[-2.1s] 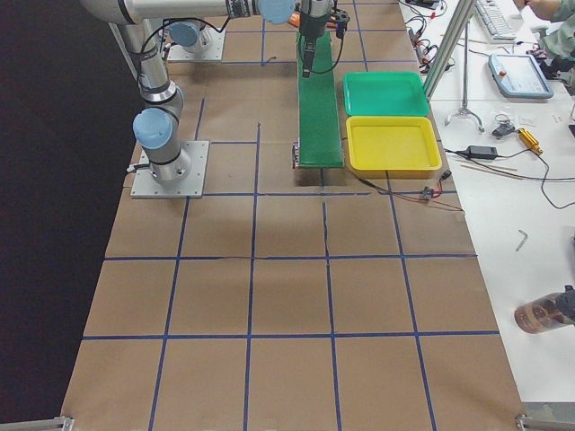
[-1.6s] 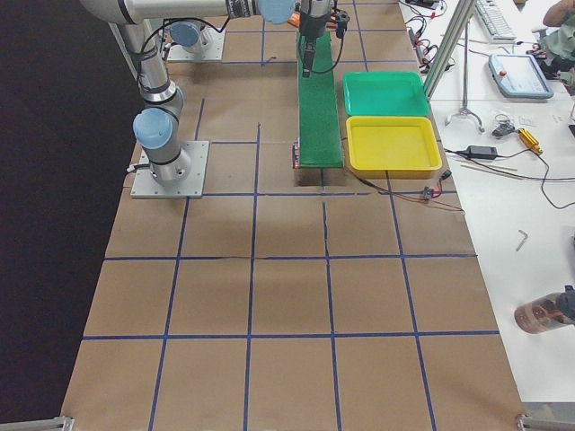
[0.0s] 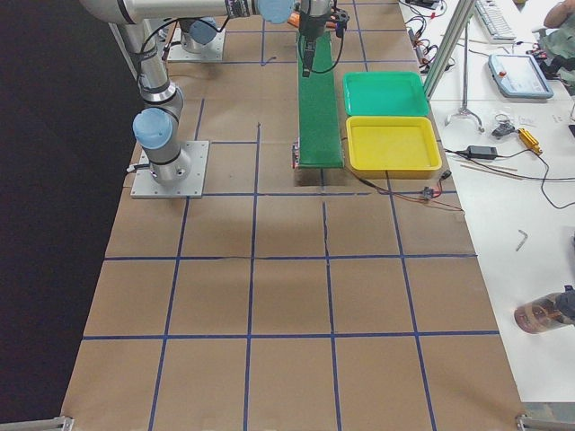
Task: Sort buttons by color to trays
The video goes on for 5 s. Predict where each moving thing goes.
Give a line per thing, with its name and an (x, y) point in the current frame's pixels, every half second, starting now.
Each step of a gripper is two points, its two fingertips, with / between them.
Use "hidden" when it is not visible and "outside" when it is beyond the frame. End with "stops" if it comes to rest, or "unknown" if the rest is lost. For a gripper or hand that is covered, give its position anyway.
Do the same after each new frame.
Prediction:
robot's left gripper: outside outside outside/(291, 4) (300, 9)/(289, 15) (298, 19)/(288, 23) (298, 19)/(292, 22) (310, 18)/(302, 22) (315, 24)/(306, 25) (313, 32)/(303, 32) (315, 34)/(300, 34) (319, 24)/(302, 26)
robot's right gripper: (308, 59)/(306, 76) (308, 59)/(306, 76) (308, 59)/(306, 76) (308, 59)/(306, 76) (308, 59)/(306, 76) (308, 59)/(306, 76) (307, 59)/(306, 76) (302, 61)/(309, 79) (292, 66)/(310, 81) (286, 75)/(311, 83) (291, 80)/(317, 84)

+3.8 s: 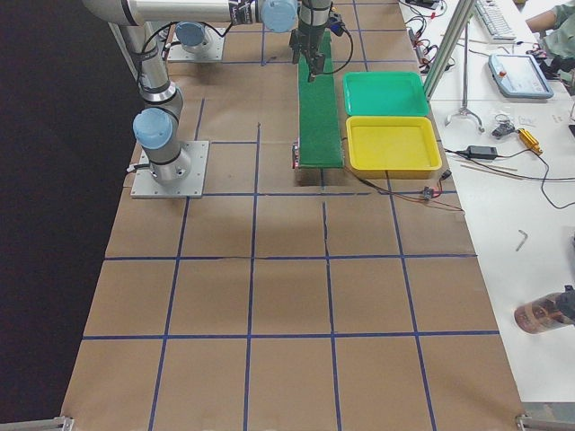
orange cylinder: hidden hidden hidden hidden hidden hidden hidden (310, 74) (310, 82) (311, 90) (311, 98)
robot's left gripper: (314, 30)/(304, 30) (312, 35)/(303, 35) (318, 30)/(300, 30) (322, 14)/(306, 18) (330, 0)/(317, 6) outside outside (338, 3)/(322, 4) (332, 10)/(319, 11) (330, 8)/(323, 9) (330, 5)/(322, 5)
robot's right gripper: (296, 64)/(309, 81) (286, 72)/(309, 83) (291, 80)/(316, 84) (292, 81)/(318, 83) (295, 81)/(320, 83) (294, 81)/(320, 83) (294, 78)/(319, 79) (297, 74)/(321, 72) stops

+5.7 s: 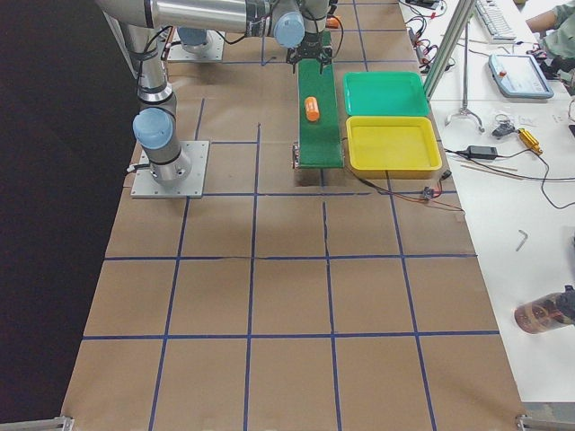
orange cylinder: (312, 109) (312, 118) (312, 127) (313, 137) (313, 152) (313, 171) (313, 190) (311, 201) (307, 202) (302, 203) (300, 203)
yellow push button: hidden hidden hidden (316, 59) (317, 63) (317, 70) (318, 76) (318, 83) (319, 90) (321, 98) (327, 105)
robot's left gripper: (320, 29)/(312, 28) (321, 37)/(308, 37) (324, 24)/(307, 25) (313, 13)/(296, 12) (293, 11)/(277, 7) (285, 11)/(269, 7) (284, 13)/(269, 9) (282, 16)/(273, 13) (282, 14)/(275, 12) (292, 9)/(284, 8) (307, 11)/(299, 10)
robot's right gripper: (294, 72)/(319, 72) (295, 72)/(319, 73) (295, 72)/(319, 73) (295, 72)/(319, 72) (299, 75)/(323, 75) (304, 76)/(327, 76) (304, 72)/(326, 72) (302, 78)/(323, 78) (306, 87)/(327, 87) (315, 97)/(329, 96) (323, 104)/(332, 103)

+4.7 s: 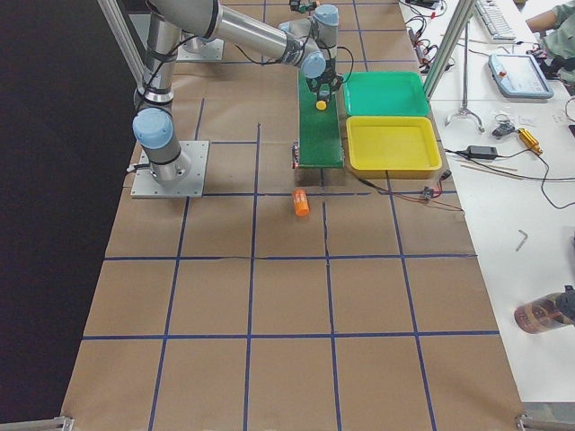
yellow push button: (322, 101) (329, 107) (348, 120) (367, 134) (369, 138) (369, 142) stops
green push button: hidden (309, 16) (312, 28) (314, 40) hidden hidden hidden hidden (317, 75) (318, 82) (319, 89)
robot's left gripper: (297, 8)/(289, 7) (311, 16)/(303, 15) (318, 34)/(310, 33) (322, 35)/(308, 34) (325, 24)/(310, 24) (328, 12)/(314, 14) (336, 10)/(324, 14) (335, 16)/(325, 20) (332, 21)/(323, 25) (330, 22)/(324, 25) (330, 12)/(323, 14)
robot's right gripper: (318, 99)/(330, 98) (326, 105)/(335, 105) (341, 111)/(351, 109) (364, 133)/(373, 130) (362, 135)/(379, 130) (345, 106)/(368, 102) (319, 75)/(343, 75) (309, 71)/(332, 73) (303, 71)/(324, 74) (301, 76)/(322, 78) (306, 87)/(327, 88)

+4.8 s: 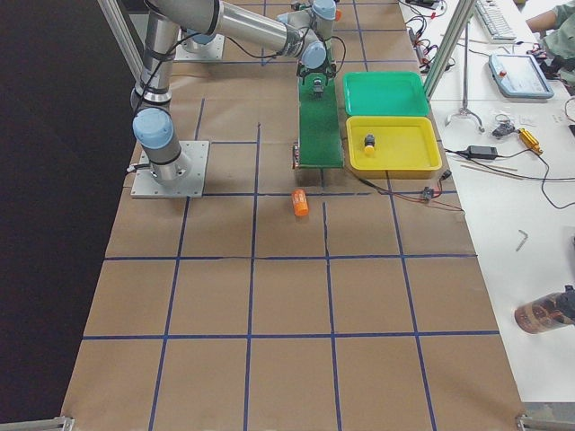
orange cylinder: (334, 15) hidden hidden hidden hidden (310, 56) (311, 61) (313, 68) (316, 76) (317, 84) (317, 92)
green push button: (318, 86) (321, 94) (323, 103) (335, 102) (353, 94) (359, 98) stops
robot's left gripper: (330, 15)/(324, 17) (328, 14)/(320, 15) (321, 33)/(312, 33) (312, 40)/(301, 39) (318, 29)/(301, 29) (319, 11)/(304, 14) (318, 3)/(303, 5) outside/(300, 3) (306, 4)/(295, 7) (301, 8)/(291, 12) (297, 13)/(290, 15)
robot's right gripper: (303, 83)/(324, 84) (309, 97)/(330, 99) (318, 108)/(328, 109) (329, 109)/(339, 109) (348, 99)/(358, 98) (356, 88)/(369, 87) (357, 74)/(380, 71) (329, 68)/(352, 71) (303, 75)/(326, 79) stops

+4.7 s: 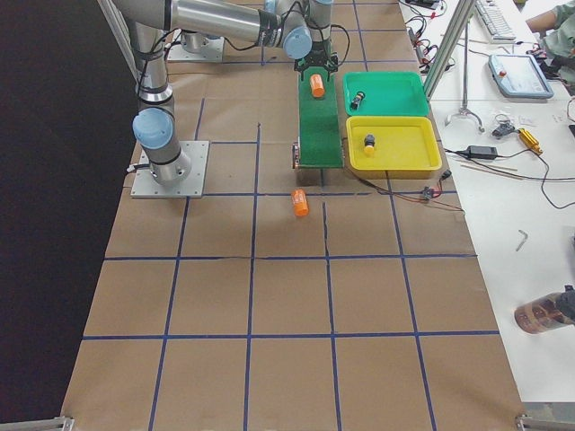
orange cylinder: (317, 86) (317, 94) (317, 102) (316, 111) (317, 120) (317, 129) (318, 138) (318, 147) (319, 156) (321, 171) (323, 186)
robot's left gripper: (300, 10)/(291, 13) (296, 13)/(291, 14) (302, 7)/(297, 8) (313, 17)/(306, 18) (313, 36)/(305, 36) (317, 36)/(302, 35) (318, 19)/(302, 20) (313, 9)/(299, 12) (317, 3)/(308, 9) (315, 1)/(309, 8) (309, 4)/(305, 10)

